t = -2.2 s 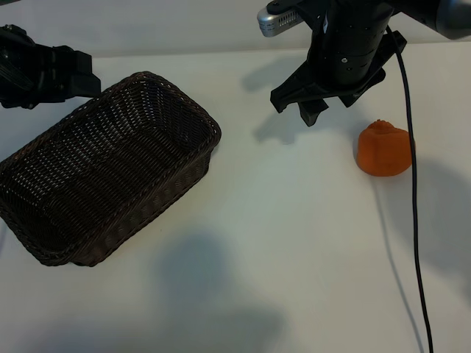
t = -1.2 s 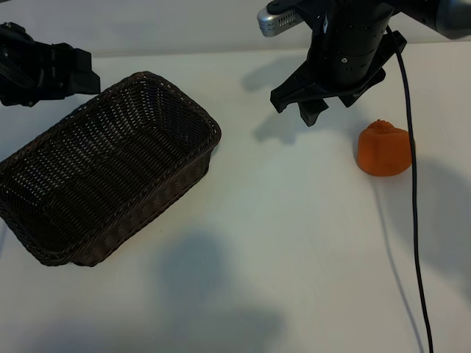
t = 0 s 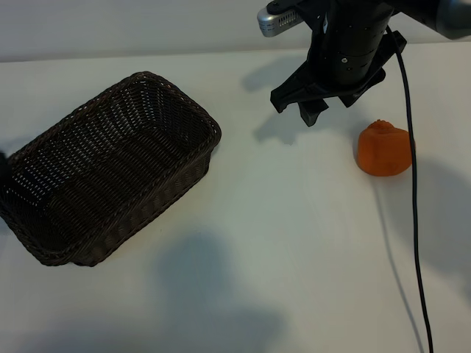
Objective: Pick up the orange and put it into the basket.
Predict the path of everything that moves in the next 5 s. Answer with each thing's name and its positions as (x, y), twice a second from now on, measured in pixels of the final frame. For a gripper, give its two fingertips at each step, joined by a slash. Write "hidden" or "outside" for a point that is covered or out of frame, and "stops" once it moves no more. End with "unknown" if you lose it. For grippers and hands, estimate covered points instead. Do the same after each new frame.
dark brown wicker basket: (107, 168) (107, 168) (107, 168) (107, 168) (113, 167) (120, 167) (136, 174) (148, 175) (155, 168) (157, 140) (175, 140)
robot's left gripper: outside outside outside/(31, 208) (10, 231)/(45, 212) (24, 245)/(58, 226) (43, 232)/(53, 226) (51, 229)/(60, 224) (39, 217)/(48, 213) (57, 207)/(66, 204) (58, 157)/(67, 155) (94, 152)/(102, 150)
robot's right gripper: (308, 119)/(341, 103) (309, 119)/(341, 103) (302, 122)/(335, 107) (301, 123)/(334, 108) (302, 123)/(334, 108) (300, 124)/(332, 109) (301, 123)/(331, 110) (301, 123)/(330, 110) (298, 124)/(328, 112) stops

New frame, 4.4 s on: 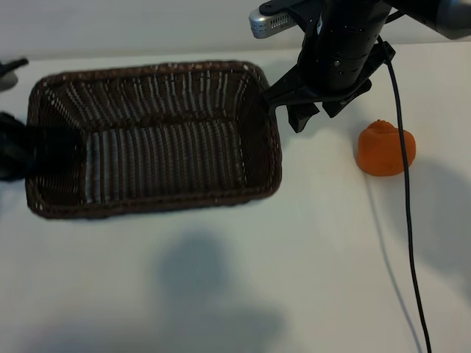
dark brown wicker basket: (154, 140) (172, 140) (190, 140) (208, 140) (210, 143) stops
robot's left gripper: (56, 167)/(65, 165) (82, 150)/(90, 148) (118, 153)/(126, 151) (122, 159)/(130, 157) (119, 161)/(136, 156) (114, 166)/(146, 157) (95, 139)/(128, 132) (86, 112)/(120, 105) stops
robot's right gripper: (296, 125)/(326, 113) (296, 125)/(326, 113) (296, 125)/(326, 113) (296, 125)/(326, 113) (296, 125)/(326, 113) (296, 125)/(326, 113) (296, 125)/(326, 113) (297, 126)/(325, 112) (331, 107)/(364, 90) (364, 112)/(397, 101) (379, 130)/(411, 122)

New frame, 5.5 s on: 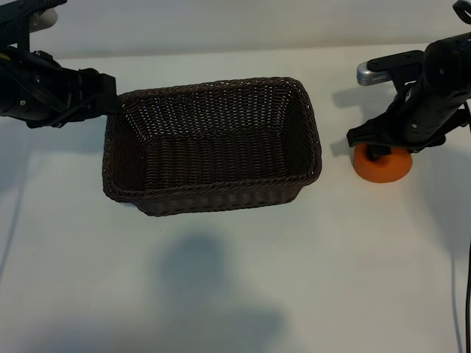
orange: (383, 157) (385, 151) (388, 146) (361, 138) (314, 126) (268, 115) (240, 128) (238, 151) (235, 156) stops
robot's right gripper: (373, 156)/(404, 151) (386, 163)/(389, 163) (388, 151)/(391, 151) (401, 108)/(404, 107) (354, 101)/(357, 100) (269, 103)/(272, 102) (239, 122)/(242, 120) (236, 149)/(239, 148) (216, 156)/(247, 143) (211, 148)/(243, 134) (257, 115)/(290, 96)

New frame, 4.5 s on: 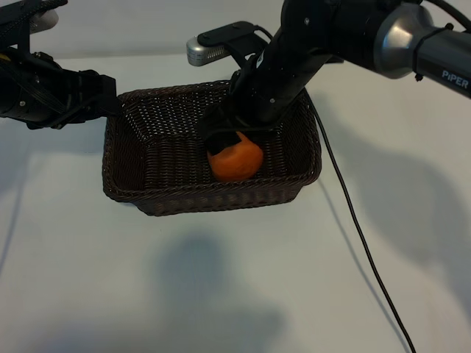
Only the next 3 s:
robot's right gripper: (211, 148)/(242, 134) (255, 115)/(288, 96) (302, 99)/(338, 77) stops

